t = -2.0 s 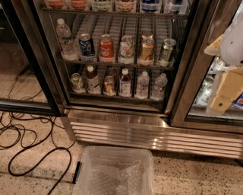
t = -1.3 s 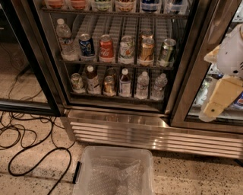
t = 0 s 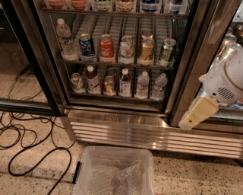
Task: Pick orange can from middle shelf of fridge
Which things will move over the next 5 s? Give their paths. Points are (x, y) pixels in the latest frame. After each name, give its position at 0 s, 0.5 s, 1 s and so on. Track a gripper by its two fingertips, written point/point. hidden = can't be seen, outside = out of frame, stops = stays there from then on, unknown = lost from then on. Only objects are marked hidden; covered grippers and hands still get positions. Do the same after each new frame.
robot gripper with yellow fingers: (183, 127)/(200, 79) (168, 121)/(191, 84) (161, 117)/(186, 86) (157, 114)/(183, 86) (149, 112)/(178, 88) (147, 103)/(177, 85) (147, 99)/(177, 83) (140, 90)/(170, 78) (136, 86)/(166, 75) (134, 83)/(162, 74) (129, 77)/(157, 70)

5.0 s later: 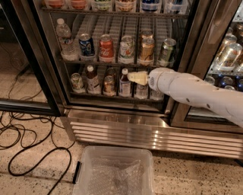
robot gripper with yellow fingers: (129, 77)/(157, 70) (129, 74)/(157, 68) (131, 70)/(159, 65) (134, 65)/(157, 60) (133, 63)/(155, 58) (134, 61)/(154, 56) (136, 58)/(153, 53) (136, 57)/(154, 52) (137, 56)/(154, 52) stops

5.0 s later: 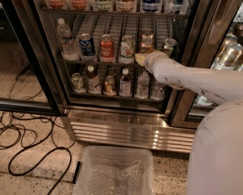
orange-gold drink can: (147, 48) (146, 48) (146, 50) (146, 50) (146, 50) (146, 49) (147, 48) (147, 46) (148, 46) (149, 50) (150, 55)
orange-gold drink can: (146, 42) (146, 42) (146, 42) (146, 42) (146, 42) (146, 42) (145, 42) (145, 43) (145, 43) (145, 47) (145, 49)
robot gripper with yellow fingers: (136, 56)/(155, 51) (136, 55)/(155, 50) (136, 54)/(155, 50) (136, 54)/(154, 50) (136, 54)/(154, 50) (137, 54)/(154, 49) (138, 51)/(155, 47) (138, 49)/(155, 45) (139, 48)/(156, 45) (140, 51)/(157, 48) (140, 56)/(158, 52)

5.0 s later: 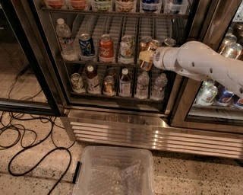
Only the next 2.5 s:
orange-gold drink can: (150, 55) (148, 65) (145, 75) (142, 86) (132, 104) (123, 118)
robot gripper with yellow fingers: (140, 56)/(158, 52) (138, 65)/(156, 62) (136, 74)/(154, 71) (133, 84)/(151, 82) (123, 102)/(140, 103) (114, 115)/(131, 120)

